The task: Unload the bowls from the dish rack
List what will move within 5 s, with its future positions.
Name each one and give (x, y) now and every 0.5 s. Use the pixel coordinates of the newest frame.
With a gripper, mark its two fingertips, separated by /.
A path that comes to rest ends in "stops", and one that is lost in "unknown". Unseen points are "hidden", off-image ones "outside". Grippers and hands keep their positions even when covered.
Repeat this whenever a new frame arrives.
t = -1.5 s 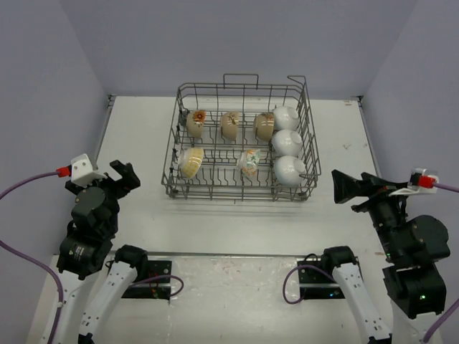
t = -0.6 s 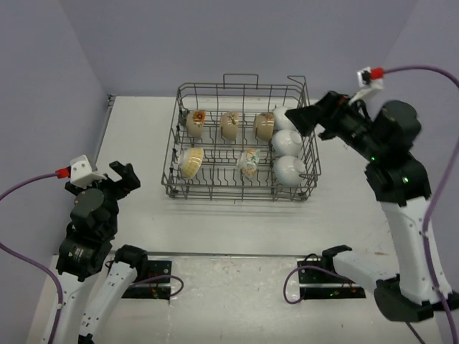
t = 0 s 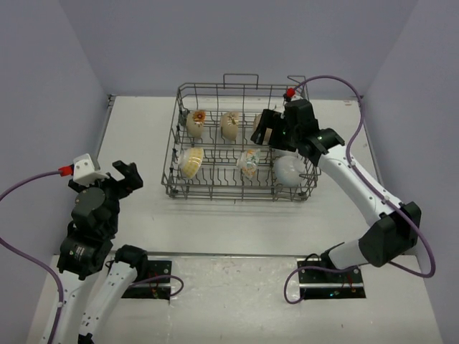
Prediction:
robot's right gripper: (252, 138)/(275, 143) (249, 153)/(267, 158) (244, 158)/(259, 162) (246, 160)/(255, 164) (248, 160)/(251, 162) (248, 162)/(249, 163) (248, 160)/(248, 161) (248, 159)/(249, 160) (249, 158)/(250, 158) (250, 155)/(250, 156) (250, 153)/(250, 154)

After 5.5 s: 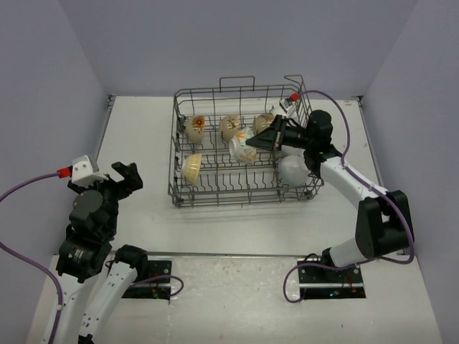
white floral bowl: (243, 145) (241, 143) (246, 133) (258, 136) (260, 139) (260, 141) (258, 144) (229, 136) (119, 119) (133, 140) (141, 149)
robot's left gripper: (105, 173)/(133, 163) (112, 168)/(140, 160) (182, 93)/(207, 94) (221, 117)/(245, 121) (241, 129)/(241, 129) (237, 131)/(243, 132) (243, 134)/(243, 134) (206, 123)/(206, 123) (103, 128)/(103, 128) (123, 145)/(123, 145) (128, 156)/(128, 156)
robot's right gripper: (247, 143)/(247, 143) (244, 142)/(244, 142) (238, 149)/(238, 149) (244, 155)/(244, 154) (242, 157)/(242, 157) (242, 157)/(242, 157) (242, 156)/(242, 156) (238, 157)/(259, 134) (263, 150)/(290, 135) (251, 186)/(269, 167) (239, 185)/(256, 168)

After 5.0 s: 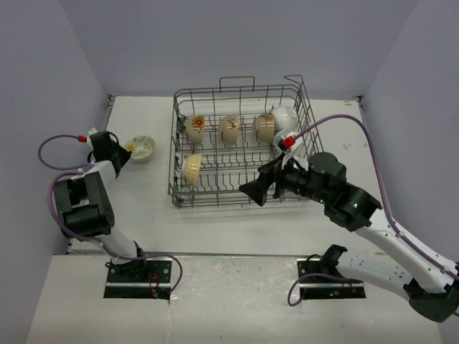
yellow patterned bowl: (191, 168) (191, 168) (191, 168) (191, 168) (191, 169) (191, 169) (190, 169) (190, 166) (187, 160) (195, 128) (235, 151)
robot's left gripper: (127, 154)/(127, 154) (117, 164)/(132, 147) (79, 150)/(98, 127) (96, 169)/(122, 153) (94, 173)/(120, 157) (94, 173)/(120, 157) (94, 173)/(120, 157) (94, 173)/(120, 157) (94, 173)/(120, 157) (100, 150)/(128, 138) (155, 102)/(179, 101)
robot's right gripper: (240, 186)/(257, 169) (227, 166)/(243, 156) (204, 149)/(218, 157) (199, 158)/(208, 164) (192, 162)/(198, 166) (189, 163)/(192, 165) (188, 165)/(189, 165) (188, 162)/(188, 162) (187, 156)/(187, 156) (189, 137)/(189, 137) (235, 165)/(235, 164)

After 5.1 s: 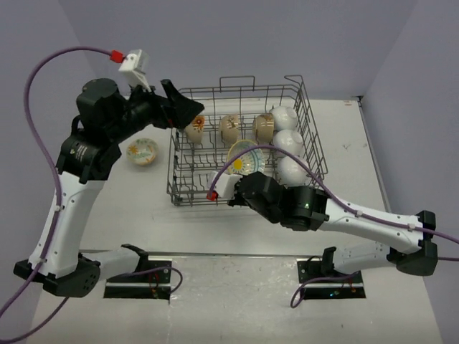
yellow patterned bowl: (245, 159) (249, 177) (250, 177) (247, 173) (240, 167) (181, 137) (134, 127) (136, 142) (138, 146) (141, 149) (142, 150)
robot's left gripper: (180, 102)/(203, 106) (228, 144)/(253, 152) (225, 152)/(247, 161) (231, 160)/(239, 163) (230, 160)/(231, 161) (185, 135)/(186, 135) (110, 132)/(110, 131) (127, 144)/(128, 143) (127, 151)/(128, 150) (129, 151)/(130, 149) (131, 158)/(135, 153)
robot's right gripper: (239, 178)/(240, 178) (248, 194)/(248, 194) (248, 194)/(249, 194) (246, 189)/(246, 188) (242, 186)/(242, 184) (239, 182)/(251, 153) (255, 179)/(279, 150) (254, 193)/(275, 162) (259, 194)/(280, 163) (261, 196)/(281, 164) (264, 196)/(284, 164)

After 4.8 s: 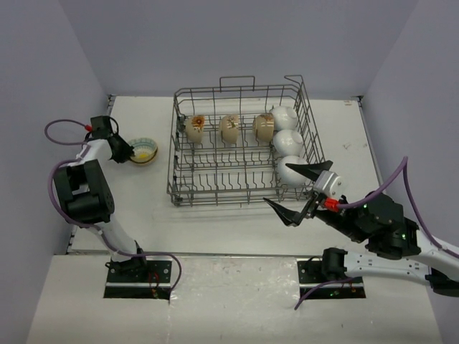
robot's left gripper: (132, 157)/(133, 155) (130, 158)/(135, 153) (130, 158)/(135, 154) (117, 153)/(133, 139) (107, 152)/(134, 141) (121, 169)/(147, 161) (126, 168)/(153, 162) stops
robot's right gripper: (263, 196)/(283, 164) (264, 196)/(284, 164) (263, 196)/(284, 164) (261, 192)/(283, 162) (256, 150)/(281, 142) (264, 111)/(287, 112) (266, 111)/(282, 113) (265, 121)/(280, 124) (261, 124)/(272, 127) (263, 123)/(270, 126) (260, 124)/(266, 127)

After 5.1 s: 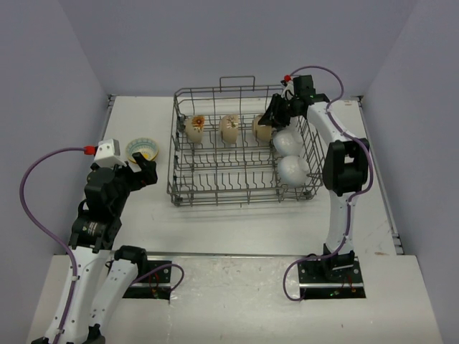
wire dish rack: (244, 145) (245, 145) (249, 147) (251, 149) (254, 152) stops
tan bowl: (263, 128) (261, 130) (263, 130) (265, 133) (267, 135) stops
beige bowl with sunflower: (195, 129) (195, 129) (198, 132) (200, 134) (202, 136) stops
beige bowl with sprig motif: (229, 129) (229, 128) (232, 129) (234, 131) (236, 133) stops
plain white bowl: (293, 171) (294, 171) (302, 169) (304, 171) (306, 175) stops
plain white bowl: (288, 143) (289, 143) (294, 143) (296, 144) (298, 148) stops
plain white bowl: (284, 119) (285, 119) (288, 119) (289, 121) (292, 124) stops
robot's right gripper: (260, 124)/(264, 126) (258, 123)/(261, 124) (259, 123)/(260, 123) (260, 124)/(261, 124) (264, 124)/(264, 125) (266, 123)/(269, 126) (259, 118)/(273, 121) (264, 127)/(287, 126) (258, 138)/(279, 135) (262, 138)/(277, 136) (261, 138)/(275, 135)

